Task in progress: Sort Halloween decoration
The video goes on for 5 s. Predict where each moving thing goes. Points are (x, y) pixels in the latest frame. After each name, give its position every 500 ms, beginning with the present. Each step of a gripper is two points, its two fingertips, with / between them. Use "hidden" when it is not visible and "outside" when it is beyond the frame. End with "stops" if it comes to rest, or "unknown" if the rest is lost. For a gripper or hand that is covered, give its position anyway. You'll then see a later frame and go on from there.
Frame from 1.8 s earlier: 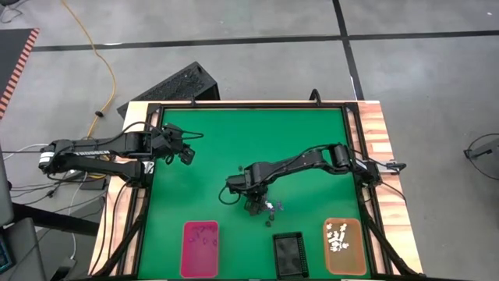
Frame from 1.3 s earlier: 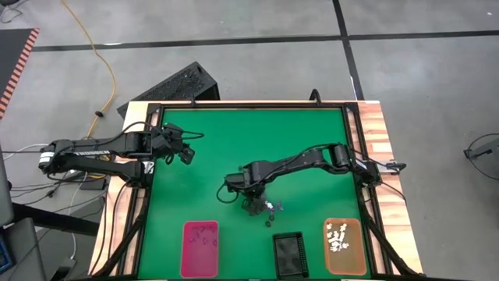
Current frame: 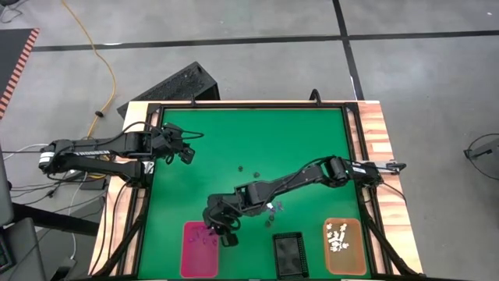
small purple decoration: (278, 204) (278, 204) hidden hidden hidden hidden hidden (220, 209) (210, 225) (210, 240) (212, 254)
robot's right gripper: (210, 235)/(208, 228) (254, 203)/(257, 196) (278, 201)/(283, 195) (277, 202)/(282, 197) (277, 208)/(283, 203) (279, 206)/(279, 206) (259, 198)/(259, 198) (219, 215)/(219, 215) (209, 232)/(209, 228) (249, 212)/(250, 205) (281, 206)/(285, 200)

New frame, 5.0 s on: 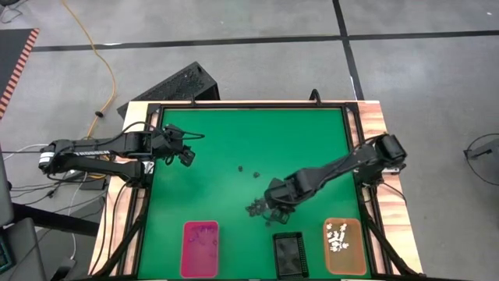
robot's right gripper: (281, 206)/(285, 200) (281, 210)/(282, 202) (281, 215)/(281, 207) (281, 211)/(281, 211) (269, 210)/(269, 210) (279, 209)/(281, 204) (283, 213)/(285, 204) (285, 209)/(285, 207) (279, 209)/(279, 209) (247, 213)/(247, 213) (224, 220)/(224, 220)

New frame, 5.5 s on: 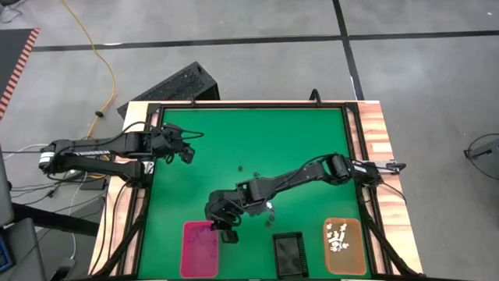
small black decoration: (257, 175) hidden hidden hidden hidden hidden (239, 153) stops
robot's right gripper: (212, 232)/(212, 229) (253, 188)/(253, 185) (252, 178)/(254, 169) (250, 178)/(252, 170) (260, 178)/(262, 172) (261, 179)/(262, 177) (244, 169)/(245, 165) (234, 173)/(238, 164) (240, 170)/(241, 167) (241, 180)/(242, 176) (274, 235)/(275, 231)

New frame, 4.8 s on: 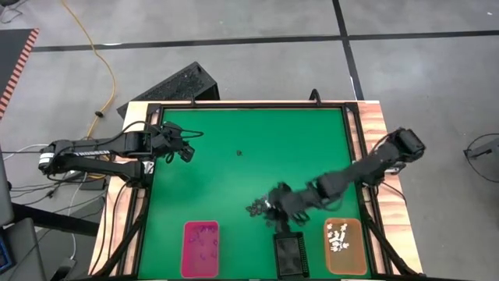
robot's left gripper: (181, 136)/(189, 141) (181, 136)/(189, 141) (181, 136)/(189, 141) (180, 134)/(189, 140) (178, 131)/(187, 137) (175, 128)/(185, 133) (175, 127)/(184, 132) (175, 128)/(185, 133) (177, 132)/(187, 136) stops
robot's right gripper: (262, 215)/(263, 211) (282, 253)/(284, 244) (267, 226)/(268, 217) (245, 160)/(248, 152) (236, 149)/(240, 143) (234, 154)/(238, 148) (235, 154)/(237, 151) (236, 177)/(238, 172) (271, 238)/(272, 233) (286, 250)/(287, 244) (282, 246)/(284, 235)

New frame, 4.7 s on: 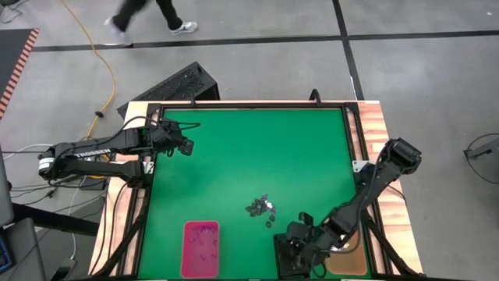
robot's right gripper: (287, 251)/(288, 243) (276, 230)/(278, 219) (272, 221)/(275, 211) (271, 224)/(274, 215) (266, 220)/(269, 211) (267, 217)/(269, 213) (267, 219)/(269, 214) (279, 242)/(280, 237) (272, 225)/(273, 220) (263, 227)/(264, 217) (261, 227)/(262, 218)

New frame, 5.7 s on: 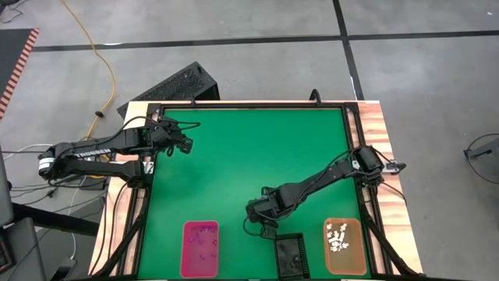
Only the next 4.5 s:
robot's right gripper: (261, 221)/(261, 217) (275, 235)/(275, 232) (285, 253)/(285, 245) (277, 236)/(277, 226) (267, 223)/(271, 215) (270, 228)/(274, 221) stops

